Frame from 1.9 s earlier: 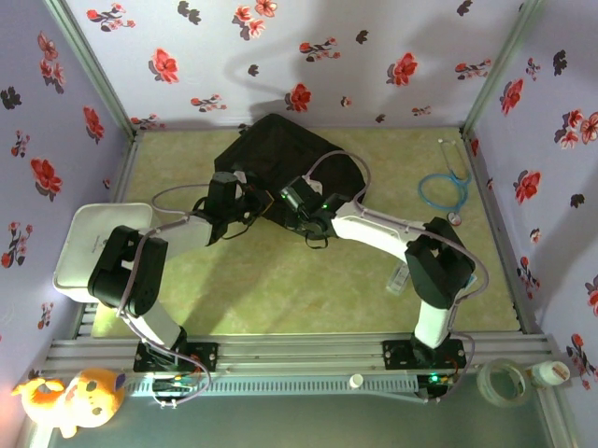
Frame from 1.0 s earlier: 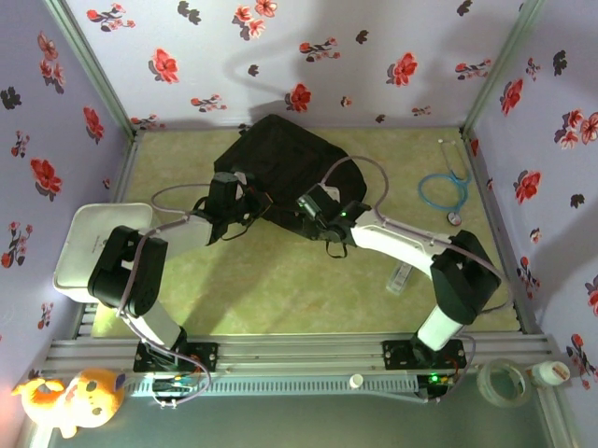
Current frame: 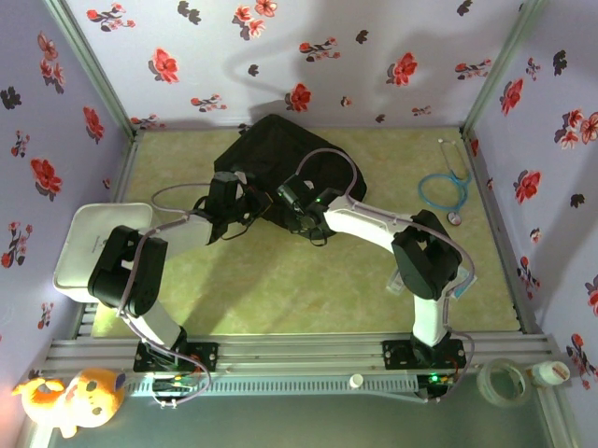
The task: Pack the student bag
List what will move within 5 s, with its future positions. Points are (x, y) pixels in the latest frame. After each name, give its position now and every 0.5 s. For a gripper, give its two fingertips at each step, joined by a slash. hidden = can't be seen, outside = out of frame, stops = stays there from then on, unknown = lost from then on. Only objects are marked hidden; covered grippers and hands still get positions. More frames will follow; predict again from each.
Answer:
black backpack: (290, 175) (290, 175) (290, 175) (290, 175) (289, 175) (289, 174) (284, 172) stops
robot's left gripper: (271, 200)/(271, 200) (271, 200)/(271, 200) (271, 200)/(271, 200) (269, 200)/(269, 200) (267, 200)/(267, 200) (268, 199)/(268, 199) (238, 208)/(250, 195) (252, 217)/(261, 203) (263, 205)/(264, 204) (265, 207)/(265, 207) (269, 202)/(269, 202)
robot's right gripper: (297, 222)/(304, 221) (299, 229)/(310, 227) (303, 218)/(303, 218) (326, 225)/(326, 225) (342, 227)/(342, 227) (348, 222)/(349, 222) (300, 215)/(300, 215) (275, 217)/(275, 217) (292, 225)/(292, 225) (311, 222)/(311, 222) (320, 222)/(320, 222)

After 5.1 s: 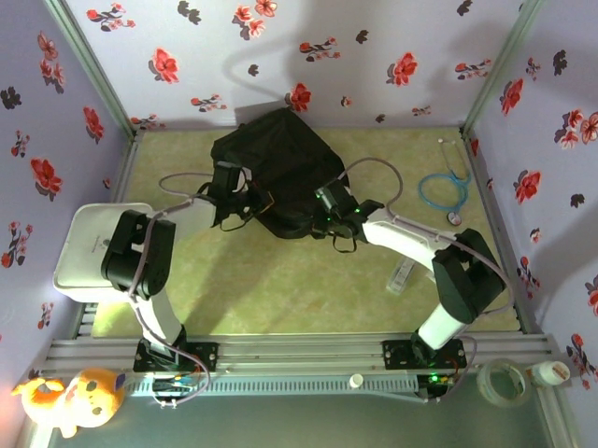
black backpack: (282, 170) (289, 169) (294, 168) (294, 168) (294, 168) (294, 169) (295, 170) (287, 170) (278, 169) stops
robot's left gripper: (271, 201)/(271, 201) (277, 197)/(277, 197) (257, 194)/(264, 190) (262, 211)/(270, 203) (267, 213)/(274, 208) (273, 212)/(273, 212) (273, 212)/(273, 212) (240, 204)/(249, 198) (218, 225)/(231, 209) (233, 215)/(236, 208) (236, 211)/(237, 209)
robot's right gripper: (322, 222)/(322, 222) (308, 238)/(308, 238) (283, 235)/(283, 235) (283, 234)/(283, 234) (285, 235)/(285, 235) (295, 236)/(295, 236) (330, 225)/(330, 225) (299, 223)/(299, 223) (264, 219)/(264, 219) (263, 220)/(263, 220) (293, 220)/(293, 220)

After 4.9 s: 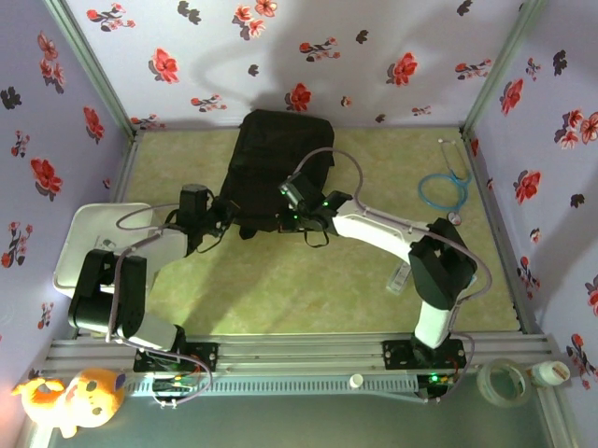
black backpack: (278, 169) (278, 170) (277, 175) (275, 180) (274, 185) (279, 194) (283, 201) (283, 201) (283, 201) (283, 203) (282, 207)
robot's left gripper: (235, 210)/(236, 209) (235, 213)/(236, 211) (236, 218)/(237, 217) (237, 224)/(238, 223) (241, 233)/(242, 233) (231, 242)/(253, 236) (262, 192)/(288, 190) (291, 180)/(302, 179) (299, 185)/(301, 185) (290, 185)/(290, 185) (252, 198)/(252, 198)
robot's right gripper: (287, 221)/(287, 221) (313, 210)/(313, 210) (325, 201)/(325, 201) (328, 197)/(328, 197) (330, 202)/(330, 202) (335, 213)/(353, 217) (334, 192)/(354, 200) (327, 196)/(345, 204) (328, 201)/(339, 206) (337, 200)/(339, 201) (337, 196)/(339, 197)

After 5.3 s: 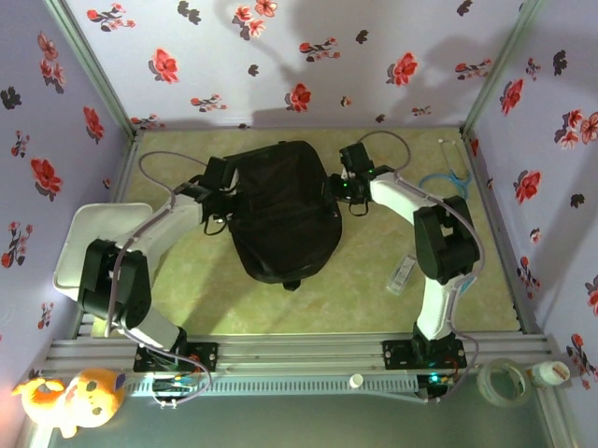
clear plastic stationery case: (401, 274) (401, 274) (401, 274) (401, 274) (381, 254) (348, 223) (329, 226) (327, 224) (318, 211) (306, 191) (301, 179)
robot's left gripper: (242, 209)/(245, 209) (216, 201)/(239, 195) (206, 189)/(237, 179) (208, 190)/(239, 179) (229, 192)/(257, 182) (295, 202)/(315, 192) (321, 211)/(332, 205) (325, 212)/(329, 210) (318, 202)/(320, 200) (294, 177)/(296, 174) (294, 166)/(295, 163)
robot's right gripper: (329, 192)/(342, 195) (378, 221)/(405, 232) (389, 265)/(413, 279) (388, 275)/(404, 284) (385, 267)/(398, 274) (339, 233)/(353, 236) (322, 234)/(335, 234) (320, 235)/(333, 236) (316, 226)/(338, 228) (312, 196)/(323, 207) (305, 186)/(307, 193)

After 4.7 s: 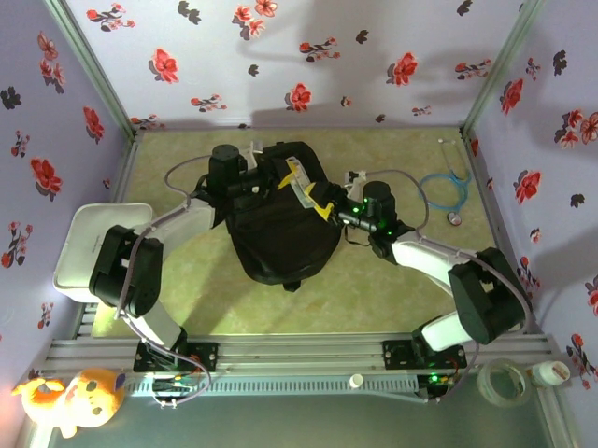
black backpack: (281, 210) (281, 210) (281, 210) (281, 210) (297, 212) stops
clear plastic stationery case: (301, 182) (301, 176) (306, 186) (314, 198) (322, 199) (320, 197) (319, 205) (315, 215) (312, 221) (304, 215) (299, 210)
robot's left gripper: (294, 172)/(295, 169) (293, 166)/(294, 163) (248, 180)/(260, 163) (226, 230)/(246, 213) (261, 236)/(283, 222) (263, 195)/(284, 196) (274, 197)/(283, 200) (277, 197)/(277, 197) stops
robot's right gripper: (307, 191)/(314, 203) (305, 185)/(306, 190) (310, 194)/(312, 197) (317, 205)/(320, 208) (325, 206)/(328, 209) (324, 205)/(328, 207) (323, 213)/(326, 215) (318, 221)/(321, 224) (314, 226)/(317, 229) (298, 208)/(301, 212) (308, 217)/(314, 223)

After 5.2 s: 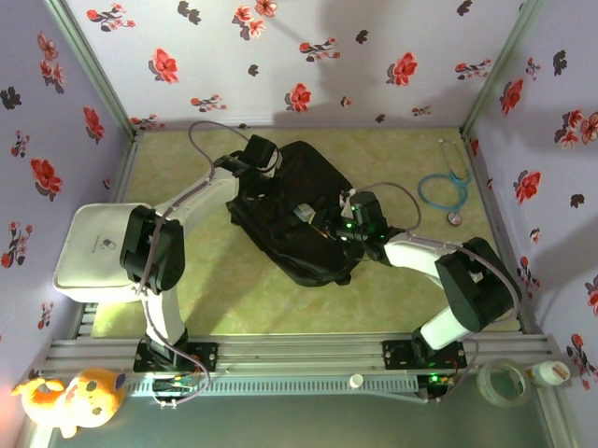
robot's left gripper: (277, 194)/(277, 194) (275, 194)/(277, 194) (241, 190)/(259, 185) (202, 230)/(222, 213) (209, 230)/(228, 212) (248, 229)/(258, 222) (245, 228)/(253, 221) stops
robot's right gripper: (311, 221)/(315, 225) (298, 203)/(299, 204) (309, 206)/(318, 209) (279, 218)/(294, 213) (271, 206)/(286, 202) (277, 202)/(290, 201) (270, 219)/(282, 213) (268, 223)/(279, 217) (268, 227)/(281, 217) (271, 226)/(277, 221) (277, 217)/(277, 217)

